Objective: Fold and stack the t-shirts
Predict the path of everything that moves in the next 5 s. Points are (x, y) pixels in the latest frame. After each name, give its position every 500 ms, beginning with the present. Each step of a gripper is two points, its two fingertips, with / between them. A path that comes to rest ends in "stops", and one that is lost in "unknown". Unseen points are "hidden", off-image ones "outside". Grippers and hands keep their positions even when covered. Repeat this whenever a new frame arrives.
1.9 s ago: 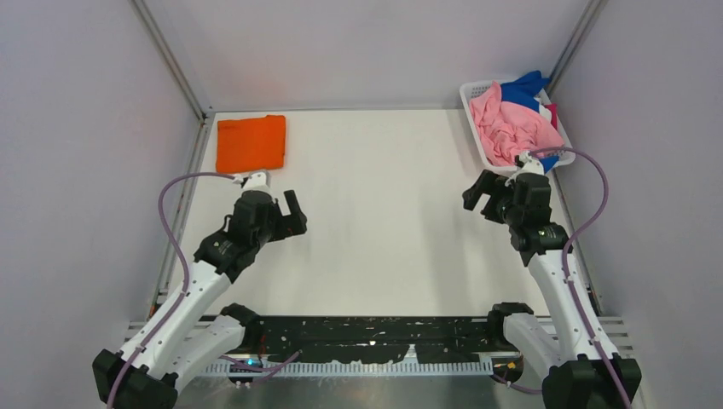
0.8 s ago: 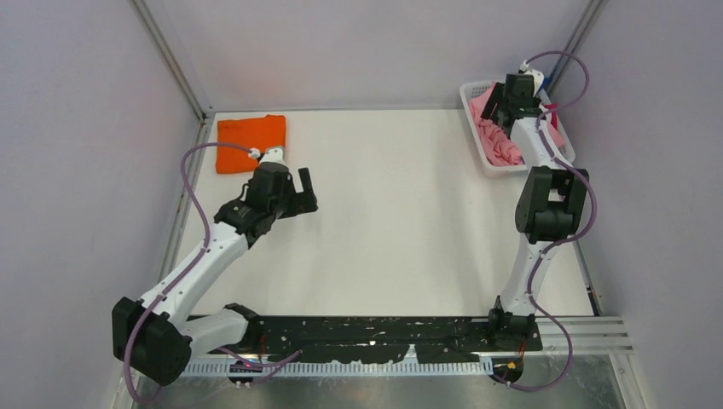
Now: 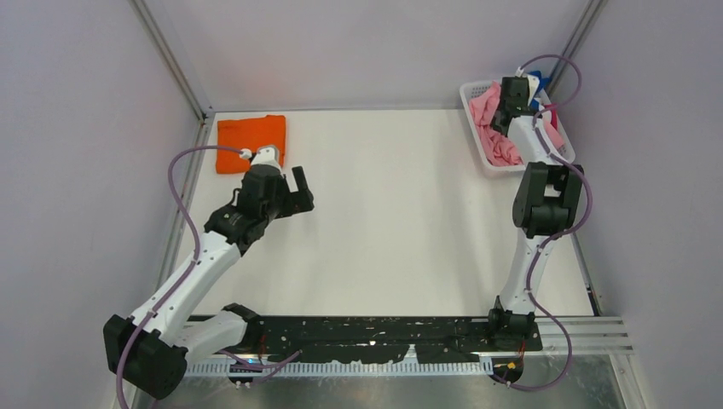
pink t-shirt: (511, 127) (499, 91) (409, 132) (377, 190) (412, 202) (415, 199) (414, 194) (413, 192) (413, 192) (398, 187) (388, 185)
robot's left gripper: (277, 201)/(310, 195) (268, 209)/(301, 203) (255, 218)/(289, 209) (249, 231)/(282, 220) (283, 243)/(313, 236) (323, 246)/(350, 243) (352, 251)/(375, 252) (366, 256)/(385, 259) (376, 258)/(383, 259) (333, 234)/(334, 234) (313, 225)/(313, 225)
robot's right gripper: (502, 126)/(503, 127) (512, 63)/(514, 64) (425, 76)/(427, 75) (400, 129)/(402, 129) (436, 154)/(438, 154) (425, 144)/(427, 145) (406, 142)/(438, 147) (474, 163)/(505, 179) (483, 173)/(514, 191) (474, 192)/(505, 207) (435, 218)/(462, 226)

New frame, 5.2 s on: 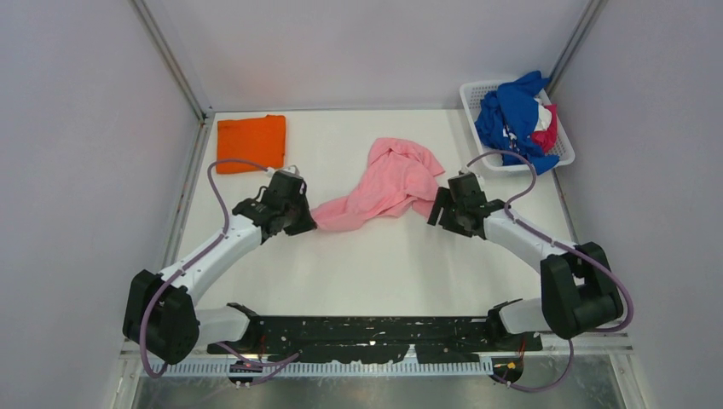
pink t-shirt: (387, 185) (387, 185) (386, 185) (383, 185) (371, 191) (371, 202) (328, 260) (362, 260) (368, 247) stops
robot's left gripper: (314, 226)/(314, 226) (313, 229)/(314, 228) (313, 228)/(314, 228) (308, 223)/(308, 223) (279, 165)/(279, 165) (192, 144)/(193, 144) (110, 198)/(110, 198) (204, 149)/(204, 149) (290, 148)/(298, 146) (293, 165)/(320, 153) (314, 188)/(338, 173)
robot's right gripper: (430, 220)/(453, 228) (423, 206)/(439, 212) (425, 212)/(439, 215) (430, 210)/(432, 210) (488, 175)/(490, 176) (545, 139)/(548, 139) (574, 185)/(576, 184) (535, 165)/(538, 165) (463, 164)/(474, 166) (440, 154)/(471, 160) (419, 196)/(446, 201)

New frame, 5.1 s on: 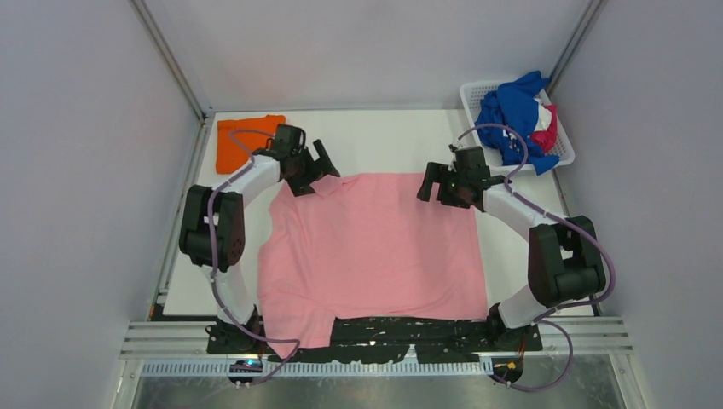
pink t-shirt: (368, 250) (368, 250) (368, 250) (368, 249) (368, 247) (368, 245) (368, 245) (367, 243) (368, 231) (370, 216) (372, 212)
robot's left gripper: (314, 190)/(338, 174) (316, 195)/(338, 177) (323, 186)/(340, 171) (333, 174)/(334, 173) (339, 157)/(339, 157) (343, 142)/(363, 124) (313, 177)/(341, 165) (308, 208)/(335, 196) (311, 189)/(335, 174) (314, 175)/(335, 156) (302, 174)/(327, 156)
robot's right gripper: (418, 196)/(445, 202) (418, 198)/(445, 204) (419, 201)/(446, 206) (419, 203)/(447, 208) (421, 202)/(449, 207) (423, 203)/(451, 207) (426, 199)/(455, 204) (425, 210)/(454, 216) (425, 189)/(452, 197) (429, 167)/(455, 176) (427, 161)/(455, 168)

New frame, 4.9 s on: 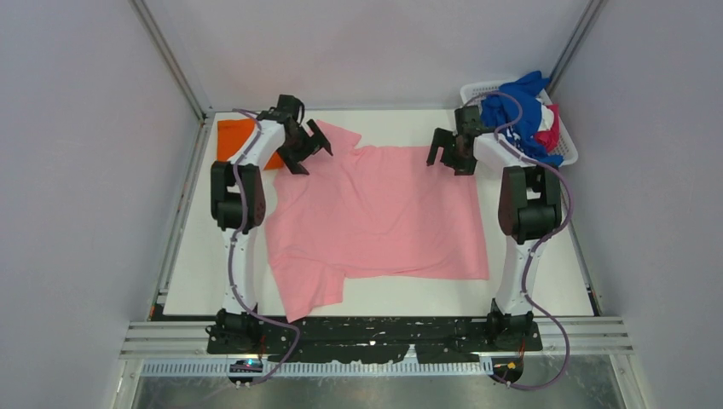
robot's left gripper: (310, 172)/(332, 154) (288, 220)/(318, 206) (277, 308)/(305, 301) (285, 317)/(298, 314) (294, 315)/(295, 315) (296, 314)/(297, 314) (297, 316)/(298, 316) (295, 324)/(296, 323) (301, 328)/(301, 328) (320, 280)/(321, 280) (318, 232)/(318, 232)
robot's right gripper: (426, 165)/(453, 173) (441, 180)/(471, 188) (450, 195)/(478, 206) (452, 194)/(480, 206) (456, 199)/(484, 211) (463, 246)/(492, 265) (467, 269)/(484, 285) (475, 267)/(481, 273) (476, 269)/(478, 271) (471, 255)/(473, 257) (467, 234)/(469, 235)

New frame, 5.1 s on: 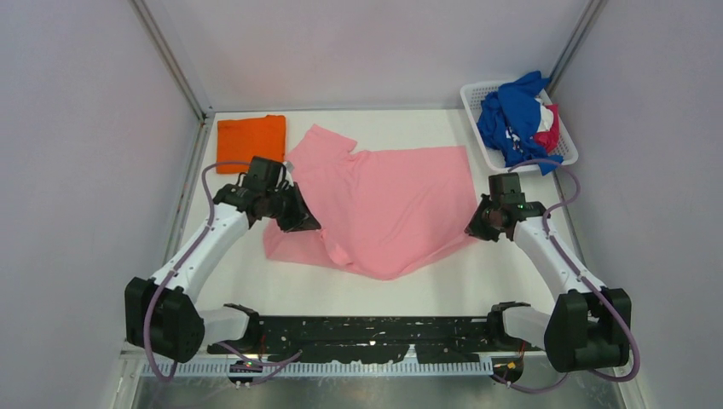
pink t-shirt: (372, 206) (372, 201) (372, 196) (372, 194) (372, 194) (373, 201) (375, 216) (374, 243) stops
robot's left gripper: (318, 226)/(319, 226) (307, 206)/(307, 206) (301, 195)/(301, 195) (284, 191)/(308, 175) (281, 193)/(307, 176) (293, 231)/(317, 215) (295, 251)/(320, 236) (288, 282)/(314, 265) stops
robot's right gripper: (467, 231)/(469, 232) (469, 216)/(471, 217) (474, 211)/(476, 212) (470, 200)/(489, 213) (457, 186)/(484, 201) (422, 211)/(449, 219) (431, 236)/(458, 246) (434, 276)/(465, 284) (375, 237)/(399, 230) (323, 232)/(337, 226) (328, 246)/(339, 242)

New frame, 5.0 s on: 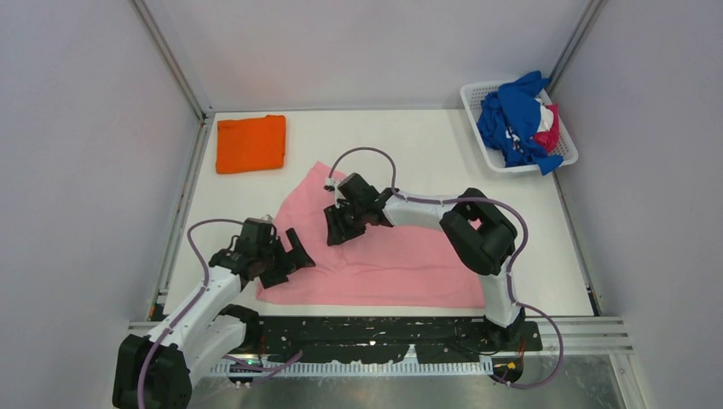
robot's left gripper: (287, 278)/(313, 263) (286, 278)/(312, 263) (285, 279)/(311, 264) (283, 281)/(310, 266) (283, 282)/(309, 267) (281, 285)/(307, 270) (289, 262)/(316, 249) (294, 272)/(320, 259) (289, 276)/(316, 262) (296, 198)/(325, 186) (305, 159)/(330, 148)
robot's right gripper: (328, 245)/(339, 241) (330, 248)/(336, 245) (335, 244)/(336, 243) (349, 240)/(350, 239) (352, 242)/(361, 239) (360, 222)/(389, 217) (417, 237)/(448, 240) (435, 259)/(466, 267) (436, 251)/(467, 260) (436, 219)/(465, 229) (436, 216)/(464, 225)

